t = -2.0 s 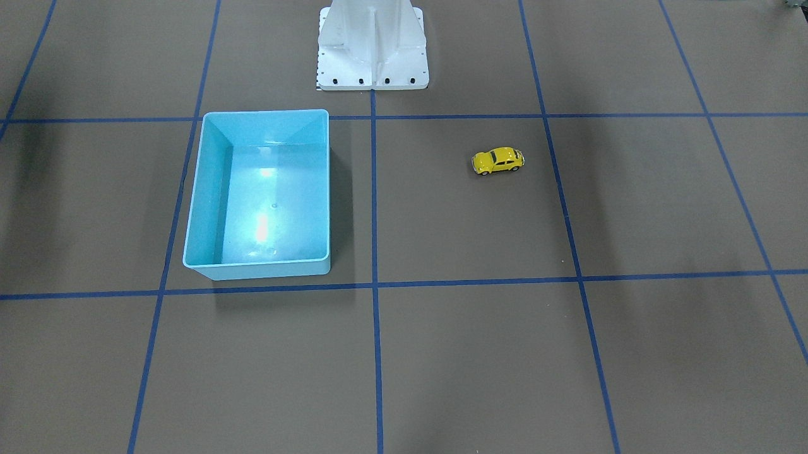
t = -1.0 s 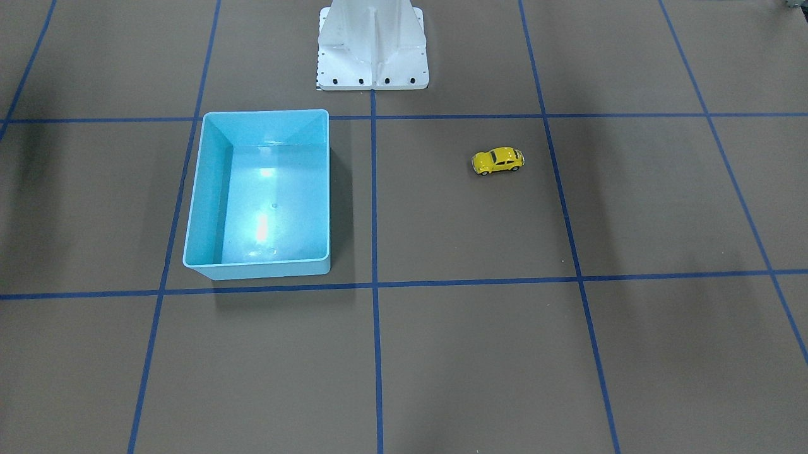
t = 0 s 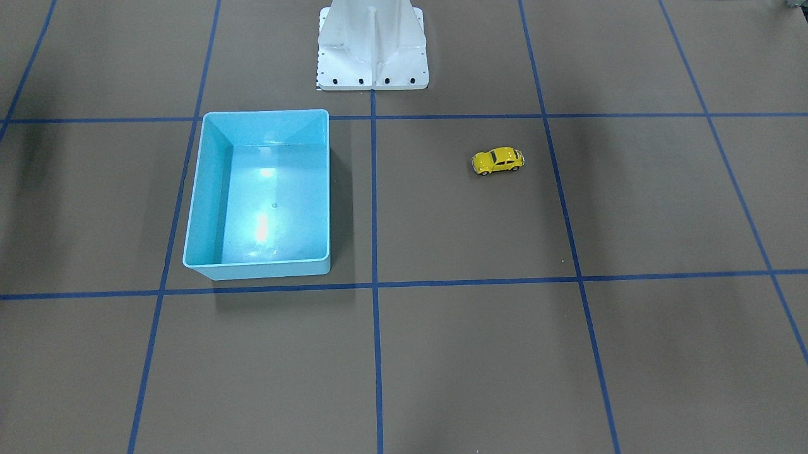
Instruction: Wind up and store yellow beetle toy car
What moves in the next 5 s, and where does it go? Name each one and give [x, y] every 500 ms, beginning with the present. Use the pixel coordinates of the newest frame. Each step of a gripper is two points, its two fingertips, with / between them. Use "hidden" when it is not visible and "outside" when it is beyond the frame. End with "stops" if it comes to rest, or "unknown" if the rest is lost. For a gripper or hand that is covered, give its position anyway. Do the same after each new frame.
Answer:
robot's left gripper: outside outside outside/[773, 141] [733, 158]/[681, 133] [630, 134]/[584, 103] [575, 128]/[545, 96] [550, 136]/[537, 101] [518, 159]/[509, 124] [496, 162]/[485, 128] [491, 164]/[482, 132] [491, 168]/[483, 136]

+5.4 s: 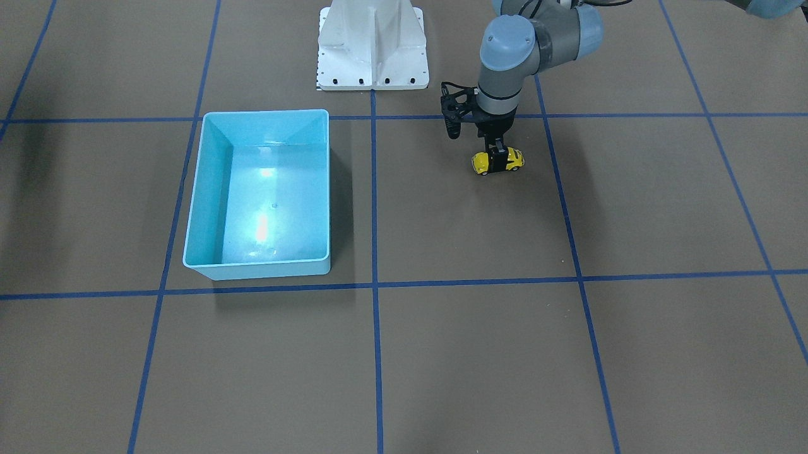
robot's left gripper: [492, 171]/[483, 138] [490, 174]/[482, 141] [491, 175]/[482, 142] [490, 178]/[482, 148] [489, 176]/[482, 152] [488, 173]/[484, 155] [485, 171]/[481, 153] [481, 171]/[477, 153] [484, 173]/[480, 155] [488, 174]/[484, 156] [498, 173]/[493, 156]

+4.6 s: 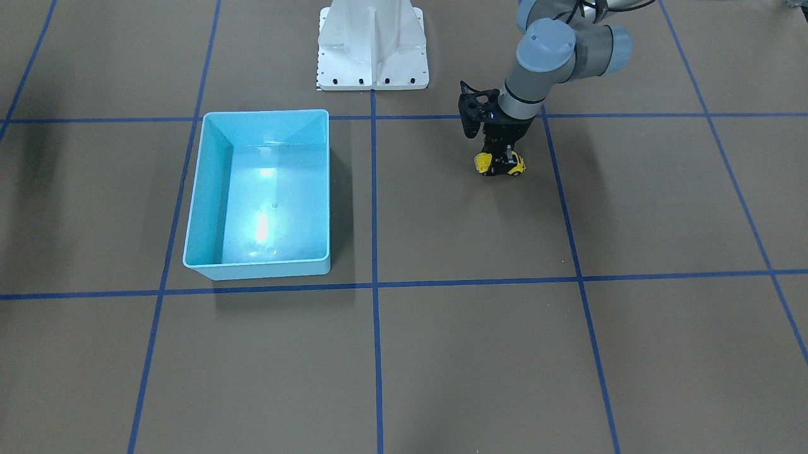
yellow beetle toy car: [500, 163] [510, 161] [521, 159] [531, 157] [541, 155] [552, 154] [561, 152] [563, 151] [558, 152] [522, 157] [410, 174]
robot's left gripper: [490, 174]/[486, 157] [501, 173]/[496, 155] [512, 171]/[507, 153] [520, 170]/[515, 152] [529, 169]/[524, 151] [541, 167]/[536, 149] [551, 164]/[545, 146] [555, 164]/[549, 146] [561, 162]/[556, 145] [569, 167]/[558, 135] [572, 169]/[560, 136]

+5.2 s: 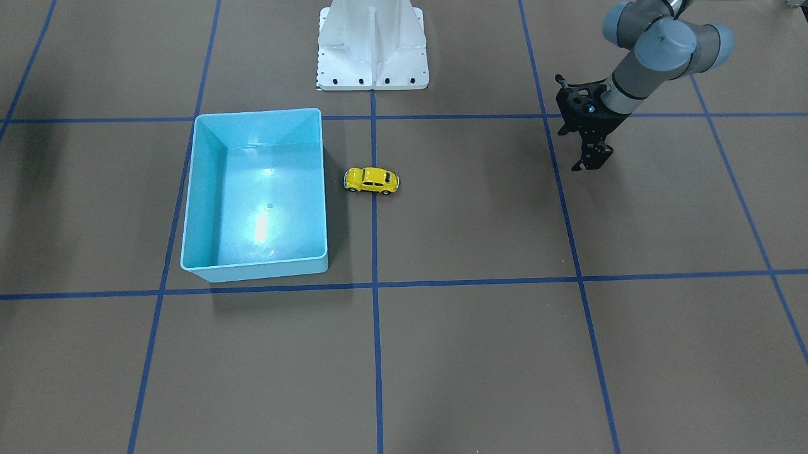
robot's left gripper: [574, 169]/[561, 137] [585, 172]/[571, 139] [630, 192]/[604, 159] [705, 207]/[664, 175] [802, 194]/[752, 175] outside/[791, 185] outside outside outside outside outside
robot's right gripper: outside outside outside outside outside [112, 180]/[54, 198] [224, 132]/[172, 158] [316, 106]/[279, 139] [369, 127]/[347, 164] [383, 122]/[373, 158] [385, 137]/[380, 172]

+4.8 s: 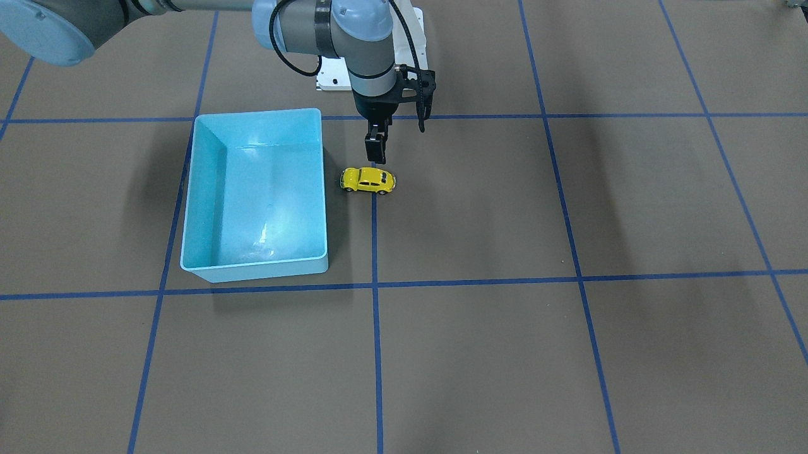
yellow beetle toy car: [367, 180] [367, 180] [367, 180] [367, 180] [366, 158] [364, 136] [350, 127] [306, 154] [267, 178] [268, 182] [270, 185]
robot's right gripper: [387, 128]/[381, 164] [383, 144]/[378, 179] [378, 153]/[373, 188] [376, 165]/[371, 198] [368, 177]/[366, 195] [382, 149]/[380, 166] [341, 112]/[337, 130] [266, 128]/[264, 147] [267, 174]/[267, 192] [269, 178]/[270, 196] [268, 168]/[268, 199]

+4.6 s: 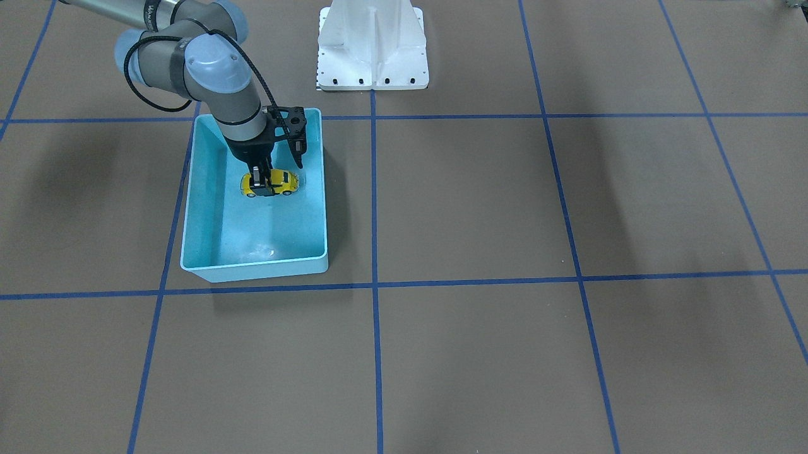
robot's right gripper: [269, 178]/[270, 196] [264, 163]/[263, 199] [193, 152]/[174, 197] [68, 170]/[19, 216] outside outside outside outside outside stops

